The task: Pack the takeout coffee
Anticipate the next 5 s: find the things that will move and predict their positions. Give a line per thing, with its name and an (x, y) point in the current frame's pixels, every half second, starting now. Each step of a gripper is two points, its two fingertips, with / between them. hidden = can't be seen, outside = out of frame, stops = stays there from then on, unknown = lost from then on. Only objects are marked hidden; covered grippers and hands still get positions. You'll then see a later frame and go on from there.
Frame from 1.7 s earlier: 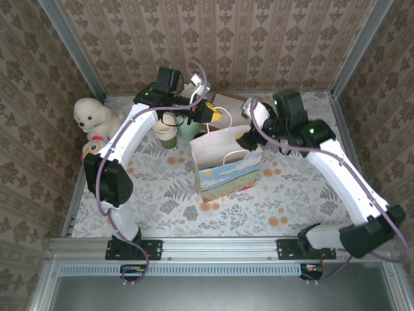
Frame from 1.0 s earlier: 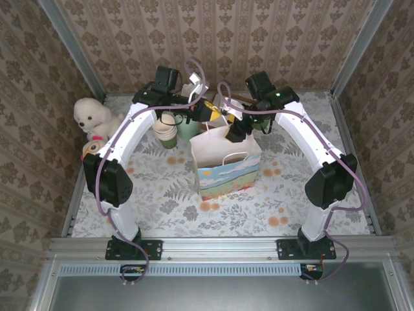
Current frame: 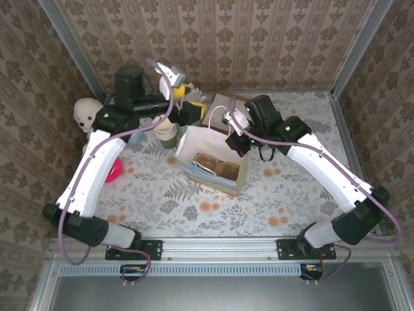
landscape-print paper bag: (212, 161) (208, 169) (211, 165) (213, 161) stops
green coffee cup with black lid: hidden (262, 116) (262, 116) (262, 116) (262, 116) (262, 116) (262, 116) (261, 117) (267, 142) (266, 166) (264, 171)
robot's left gripper: (191, 91)/(205, 107) (150, 96)/(175, 98) (156, 113)/(182, 112) (157, 127)/(182, 124) (149, 129)/(174, 124) (133, 133)/(158, 126) (133, 135)/(158, 127) (135, 136)/(160, 129) (140, 137)/(164, 130) (138, 140)/(161, 131) (137, 142)/(160, 132)
robot's right gripper: (227, 141)/(227, 141) (233, 148)/(233, 148) (231, 148)/(232, 148) (223, 150)/(233, 149) (250, 127)/(275, 126) (264, 106)/(283, 117) (256, 103)/(275, 111) (255, 108)/(270, 114) (260, 131)/(276, 136) (259, 161)/(276, 165) (256, 166)/(277, 169)

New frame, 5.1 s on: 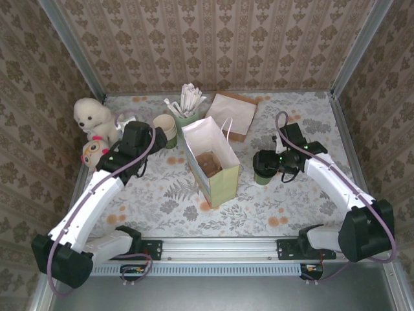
green coffee cup with black lid: (263, 172) (264, 172) (264, 172) (262, 172) (262, 172) (262, 172) (262, 172) (267, 156) (276, 129) (233, 111) (210, 121)
robot's left gripper: (135, 145)/(157, 134) (121, 153)/(143, 138) (120, 155)/(141, 140) (120, 155)/(141, 139) (120, 156)/(141, 140) (121, 157)/(142, 142) (121, 157)/(141, 142) (125, 155)/(146, 142) (141, 129)/(169, 125) (168, 132)/(189, 133) (174, 135)/(185, 136)
robot's right gripper: (256, 164)/(278, 167) (256, 158)/(280, 162) (254, 165)/(278, 168) (252, 169)/(277, 171) (252, 170)/(276, 171) (252, 170)/(276, 171) (252, 170)/(275, 171) (261, 166)/(278, 166) (267, 130)/(288, 129) (233, 118)/(254, 112) (209, 129)/(231, 120)

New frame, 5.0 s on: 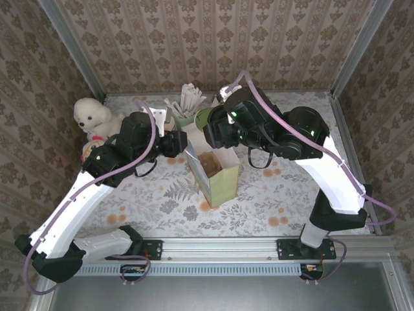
green coffee cup with black lid: (210, 121) hidden hidden hidden (211, 154) (213, 161) (213, 163) (216, 164) (213, 164) (212, 163) hidden
robot's left gripper: (174, 135)/(185, 136) (178, 136)/(178, 136) (177, 138)/(177, 138) (179, 138)/(179, 138) (179, 140)/(179, 140) (155, 128)/(173, 129) (180, 118)/(194, 126) (190, 118)/(200, 129) (196, 123)/(199, 126) stops
robot's right gripper: (210, 129)/(231, 120) (197, 139)/(218, 133) (202, 146)/(222, 141) (202, 154)/(221, 148) (208, 156)/(226, 150) (210, 165)/(227, 157) (210, 168)/(227, 159) (214, 170)/(230, 161) (211, 171)/(227, 162) stops

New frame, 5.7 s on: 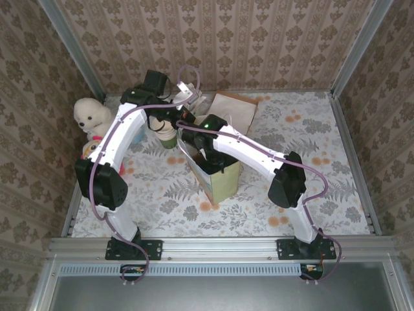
robot's right gripper: (215, 181)/(230, 171) (211, 179)/(226, 170) (206, 177)/(222, 170) (212, 179)/(227, 171) (215, 180)/(230, 172) (217, 183)/(233, 175) (216, 182)/(231, 174) (216, 182)/(231, 174) (216, 182)/(230, 173) (216, 182)/(231, 173) (216, 179)/(230, 170)

